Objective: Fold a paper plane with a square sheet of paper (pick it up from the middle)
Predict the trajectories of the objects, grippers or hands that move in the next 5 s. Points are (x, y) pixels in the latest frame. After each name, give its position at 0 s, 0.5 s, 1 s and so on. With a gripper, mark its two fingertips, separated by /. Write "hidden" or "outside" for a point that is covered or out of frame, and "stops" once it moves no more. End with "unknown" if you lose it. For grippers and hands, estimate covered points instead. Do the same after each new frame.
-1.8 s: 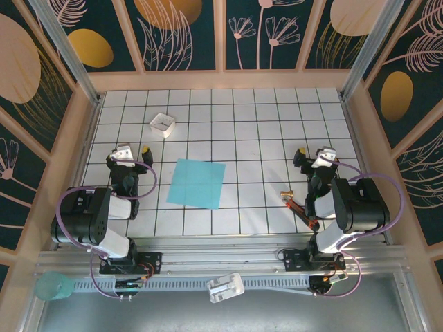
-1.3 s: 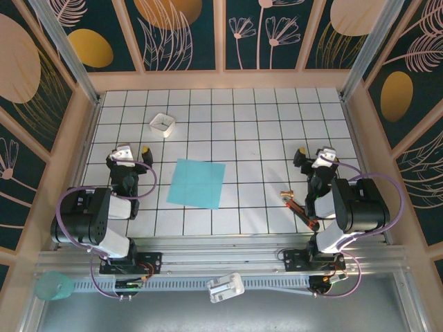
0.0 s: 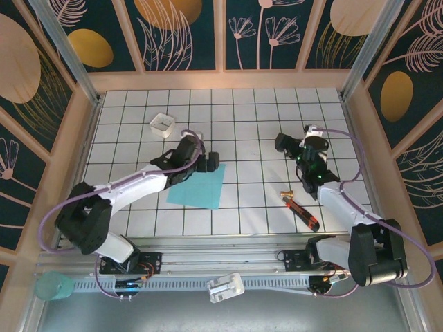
light blue paper sheet: (197, 183) (197, 183) (197, 183) (197, 183) (197, 183) (197, 182) (198, 181) (199, 183) (199, 183) (200, 182) (231, 167)
robot's left gripper: (189, 156)/(213, 156) (186, 178)/(209, 182) (184, 182)/(207, 185) (185, 178)/(208, 182) (186, 182)/(208, 186) (186, 182)/(207, 185) (187, 182)/(206, 185) (186, 180)/(209, 183) (187, 180)/(209, 183) (191, 180)/(208, 182) (227, 165)/(232, 164)
robot's right gripper: (282, 135)/(302, 142) (281, 141)/(302, 147) (283, 140)/(303, 147) (282, 141)/(302, 148) (282, 142)/(302, 148) (282, 142)/(302, 149) (281, 143)/(302, 149) (281, 144)/(301, 150) stops

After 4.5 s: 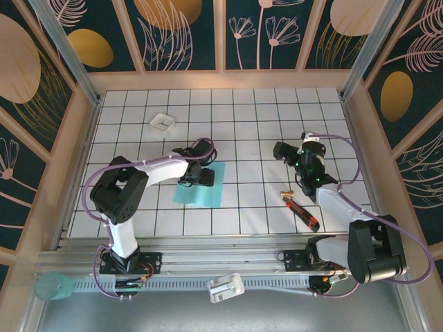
light blue paper sheet: (200, 182) (231, 167) (228, 179) (226, 181) (224, 183) (221, 184) (218, 184) stops
robot's left gripper: (191, 180)/(208, 182) (227, 166)/(232, 165) (225, 177)/(228, 174) (221, 184)/(226, 182) (215, 184)/(226, 181) (211, 182)/(225, 180) (209, 183)/(222, 181) (209, 183)/(217, 182) stops
robot's right gripper: (280, 145)/(300, 151) (278, 145)/(298, 151) (259, 152)/(273, 154) (238, 176)/(243, 177) (231, 175)/(234, 176) (228, 174)/(230, 175) (228, 174)/(230, 174) (226, 172)/(229, 172) (235, 166)/(239, 167) (240, 167)/(246, 167) (241, 168)/(247, 168)

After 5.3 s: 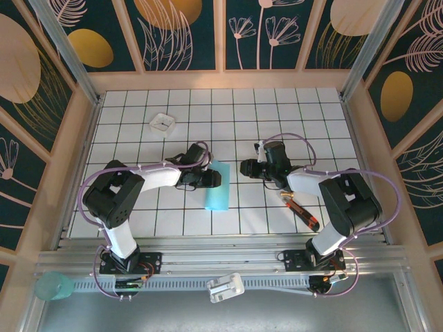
robot's left gripper: (209, 183)/(218, 183) (209, 183)/(218, 183) (209, 183)/(218, 183) (209, 183)/(218, 183) (209, 183)/(219, 182) (199, 177)/(213, 177) (215, 177)/(220, 176) (207, 179)/(213, 178) (209, 172)/(213, 171) (210, 167)/(215, 166) (206, 165)/(212, 164)
robot's right gripper: (241, 167)/(247, 168) (239, 169)/(242, 169) (225, 184)/(225, 184) stops

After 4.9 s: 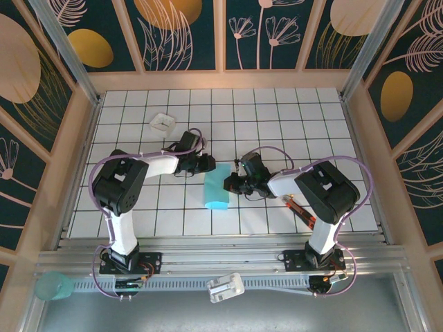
robot's left gripper: (207, 166)/(213, 165) (211, 176)/(216, 175) (204, 180)/(209, 180) (208, 192)/(213, 191) (209, 193)/(215, 192) (205, 200)/(211, 200) (204, 205)/(209, 204) (204, 202)/(209, 201) (200, 201)/(205, 200) (206, 182)/(211, 181) (205, 177)/(210, 175)

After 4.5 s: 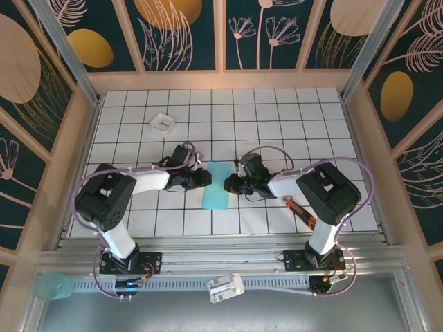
robot's left gripper: (206, 182)/(211, 181) (205, 177)/(210, 176) (209, 170)/(214, 169) (212, 166)/(218, 164) (205, 168)/(213, 165) (212, 186)/(216, 184) (211, 189)/(214, 188) (209, 191)/(212, 190) stops
robot's right gripper: (226, 187)/(226, 187) (227, 187)/(227, 187) (228, 187)/(228, 187) (228, 187)/(228, 187) (229, 187)/(229, 187) (229, 187)/(229, 187) (230, 187)/(230, 187) (230, 187)/(230, 187) (230, 184)/(232, 184) (214, 174)/(214, 174) (209, 180)/(209, 180)

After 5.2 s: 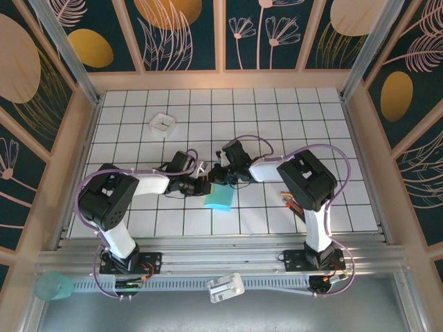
robot's left gripper: (210, 192)/(211, 192) (210, 192)/(211, 192) (210, 191)/(211, 191) (211, 189)/(211, 189) (210, 187)/(211, 187) (210, 187)/(211, 187) (211, 186)/(211, 186) (211, 186)/(211, 186) (206, 186)/(209, 185) (212, 180)/(213, 180) (211, 186)/(212, 185)
robot's right gripper: (209, 180)/(209, 180) (210, 177)/(210, 177) (212, 169)/(212, 169) (213, 166)/(213, 166) (214, 161)/(214, 161) (216, 152)/(216, 152) (234, 144)/(234, 144) (214, 166)/(214, 166) stops

